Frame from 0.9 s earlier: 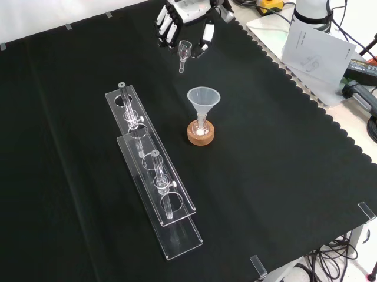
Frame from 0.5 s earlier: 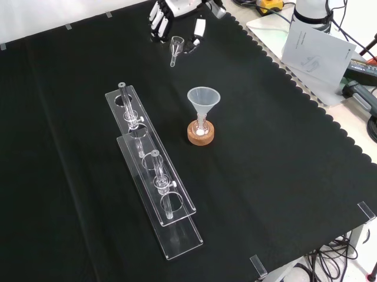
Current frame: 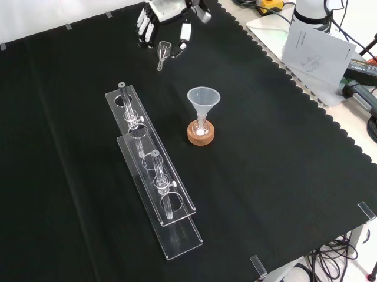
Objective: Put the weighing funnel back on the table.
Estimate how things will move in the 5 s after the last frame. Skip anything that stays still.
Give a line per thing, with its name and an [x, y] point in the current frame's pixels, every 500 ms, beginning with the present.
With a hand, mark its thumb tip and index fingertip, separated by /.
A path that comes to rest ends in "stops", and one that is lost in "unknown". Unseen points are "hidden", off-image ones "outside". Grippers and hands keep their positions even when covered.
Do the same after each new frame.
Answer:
glass weighing funnel: [163, 54] [150, 58] [143, 69] [136, 80] [130, 89] [128, 94] [127, 98] [127, 101] [127, 102] stops
five-fingered robot hand: [172, 56]/[151, 47] [160, 61]/[138, 52] [152, 71]/[131, 64] [144, 81]/[123, 76] [138, 90]/[116, 87] [137, 96]/[115, 93] [137, 100]/[114, 97] [137, 102]/[114, 99] [137, 103]/[114, 100] [139, 102]/[108, 105] [144, 95]/[106, 99]

